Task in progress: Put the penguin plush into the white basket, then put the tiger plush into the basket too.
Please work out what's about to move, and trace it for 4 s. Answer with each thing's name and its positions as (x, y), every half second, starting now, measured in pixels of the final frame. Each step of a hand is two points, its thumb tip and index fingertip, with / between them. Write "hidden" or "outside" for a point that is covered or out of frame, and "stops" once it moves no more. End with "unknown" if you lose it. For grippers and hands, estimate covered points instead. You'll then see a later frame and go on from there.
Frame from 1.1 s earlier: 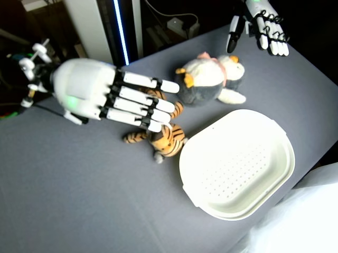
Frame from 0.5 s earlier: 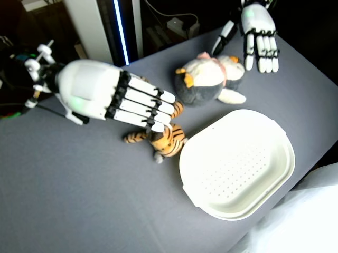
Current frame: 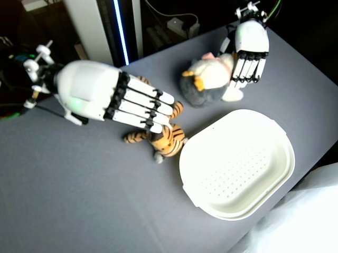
penguin plush: (212, 80) (238, 93) (263, 106) (265, 118) (270, 125) (272, 126) stops
tiger plush: (157, 122) (157, 122) (157, 122) (157, 122) (157, 122) (156, 122) (165, 128) (191, 144) (218, 160)
left robot hand: (134, 93)/(173, 100) (133, 94)/(172, 101) (132, 95)/(172, 103) (135, 89)/(173, 99) (138, 88)/(171, 96) (138, 94)/(167, 101) (150, 102)/(178, 107) (177, 113)/(213, 116) (203, 123)/(248, 125)
right robot hand: (218, 58)/(231, 88) (239, 66)/(262, 93) (261, 73)/(293, 99) (264, 86)/(296, 112) (254, 88)/(296, 105) (242, 68)/(298, 57) (236, 53)/(300, 19) stops

